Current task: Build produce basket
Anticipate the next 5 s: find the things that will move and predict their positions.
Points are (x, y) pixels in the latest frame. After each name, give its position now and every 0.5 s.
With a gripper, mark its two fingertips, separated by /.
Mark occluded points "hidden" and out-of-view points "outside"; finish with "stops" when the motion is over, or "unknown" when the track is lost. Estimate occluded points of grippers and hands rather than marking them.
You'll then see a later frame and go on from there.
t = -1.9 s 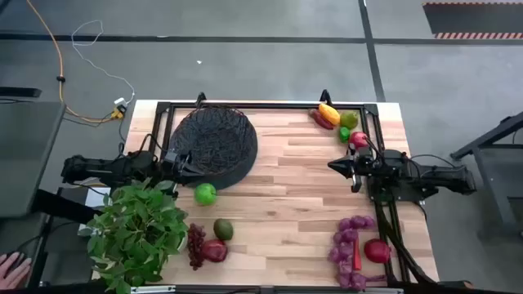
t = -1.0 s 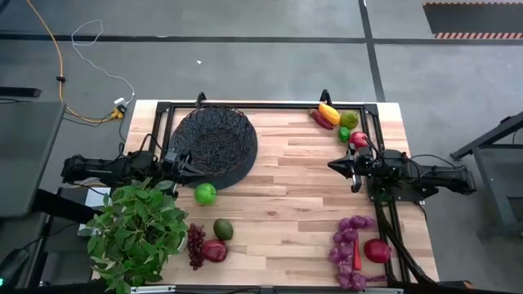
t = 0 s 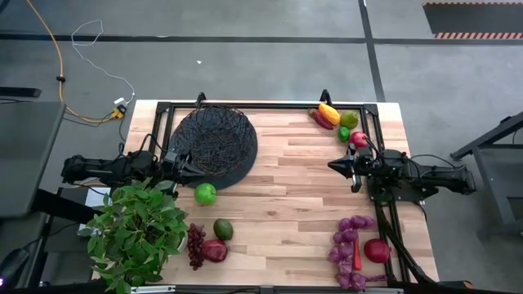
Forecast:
robot's right gripper: (327, 165)/(327, 165) (327, 165)/(327, 164) (327, 165)/(327, 165) (327, 165)/(327, 164) (327, 165)/(327, 165) (327, 165)/(327, 165) (337, 152)/(337, 152) (346, 128)/(346, 126) (344, 126)/(359, 126) (359, 136)/(376, 138) (359, 134)/(374, 141)

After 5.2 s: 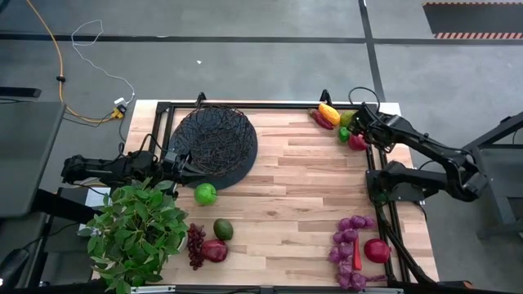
red pomegranate: (358, 140) (358, 140) (358, 140) (357, 139) (358, 139) (361, 147) (361, 152) (361, 146) (358, 139) stops
robot's right gripper: (359, 132)/(371, 140) (361, 135)/(369, 139) (362, 134)/(367, 137) (364, 135)/(365, 135) (368, 126)/(368, 126) (372, 130)/(372, 130) (364, 140)/(374, 145) (369, 134)/(379, 143) (361, 131)/(370, 142) stops

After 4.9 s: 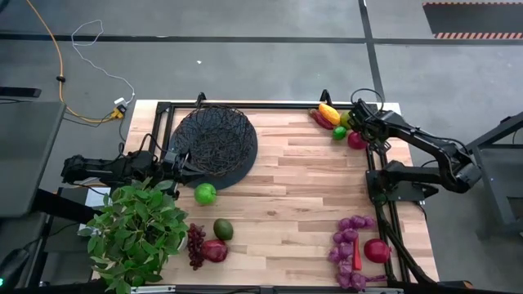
red pomegranate: (357, 140) (357, 140) (357, 140) (357, 140) (357, 140) (357, 139) (357, 139) (357, 139) (351, 132) (336, 109) (323, 118)
robot's left gripper: (205, 176)/(205, 176) (205, 176)/(205, 176) (205, 176)/(205, 176) (205, 176)/(205, 176) (205, 174)/(205, 174) (205, 174)/(205, 174) (205, 174)/(205, 174) (205, 173)/(205, 174) (204, 168)/(204, 168) (201, 153)/(200, 153) (225, 143)/(225, 148)
robot's right gripper: (359, 132)/(369, 142) (357, 133)/(367, 142) (355, 132)/(368, 143) (354, 131)/(368, 143) (354, 131)/(368, 145) (352, 132)/(366, 145) (352, 132)/(366, 145) (352, 134)/(365, 145) (344, 128)/(358, 135) (333, 111)/(339, 109) (324, 127)/(324, 116)

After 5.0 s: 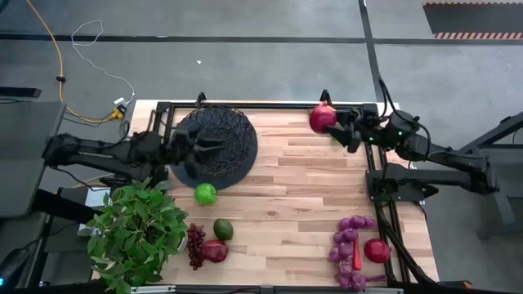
red pomegranate: (323, 118) (306, 146) (295, 156) (293, 156) (292, 157) (290, 158) (290, 158) (290, 158) stops
robot's left gripper: (225, 143)/(225, 148) (252, 144)/(253, 158) (255, 153)/(256, 169) (255, 153)/(256, 168) (255, 146)/(258, 162) (254, 146)/(258, 162) (260, 143)/(262, 165) (272, 153)/(273, 175) (284, 153)/(285, 176) stops
robot's right gripper: (324, 127)/(324, 116) (311, 157)/(309, 139) (295, 168)/(295, 148) (296, 167)/(295, 148) (293, 168)/(292, 149) (293, 168)/(292, 148) (293, 169)/(292, 149) (293, 169)/(292, 149) (295, 171)/(292, 152) (293, 172)/(289, 153) (289, 171)/(286, 152)

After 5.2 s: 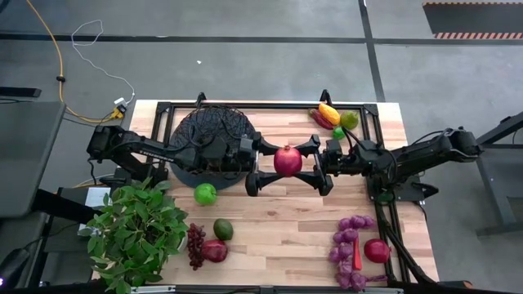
red pomegranate: (288, 162) (288, 162) (288, 162) (288, 162) (268, 141) (236, 125) (219, 132) (225, 142) (233, 148) stops
robot's left gripper: (286, 154)/(285, 176) (286, 155)/(285, 176) (286, 156)/(285, 176) (286, 155)/(286, 176) (268, 138)/(270, 158) (225, 112)/(236, 126) (205, 131)/(218, 143) (222, 136)/(236, 145) (222, 142)/(237, 150) (226, 144)/(239, 153) (224, 145)/(240, 154)
robot's right gripper: (289, 171)/(286, 152) (289, 170)/(286, 152) (289, 171)/(285, 152) (291, 171)/(288, 148) (309, 155)/(310, 132) (311, 146)/(316, 125) stops

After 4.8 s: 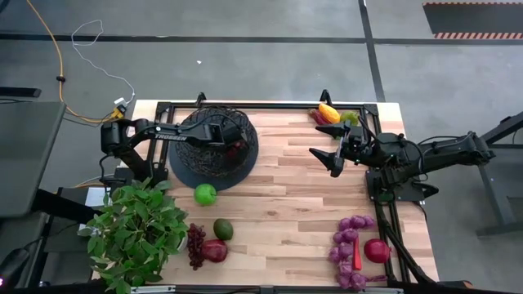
robot's left gripper: (225, 144)/(240, 152) (224, 142)/(240, 151) (224, 132)/(240, 140) (227, 106)/(237, 120) (222, 127)/(228, 141) (224, 138)/(223, 154) (213, 146)/(213, 146) stops
robot's right gripper: (309, 148)/(315, 128) (309, 148)/(315, 128) (310, 147)/(315, 128) (309, 151)/(313, 134) (310, 154)/(312, 135) (309, 157)/(311, 138) (311, 152)/(313, 132) (310, 161)/(313, 142) (352, 217)/(357, 200) (360, 229)/(363, 210) (355, 231)/(356, 212)

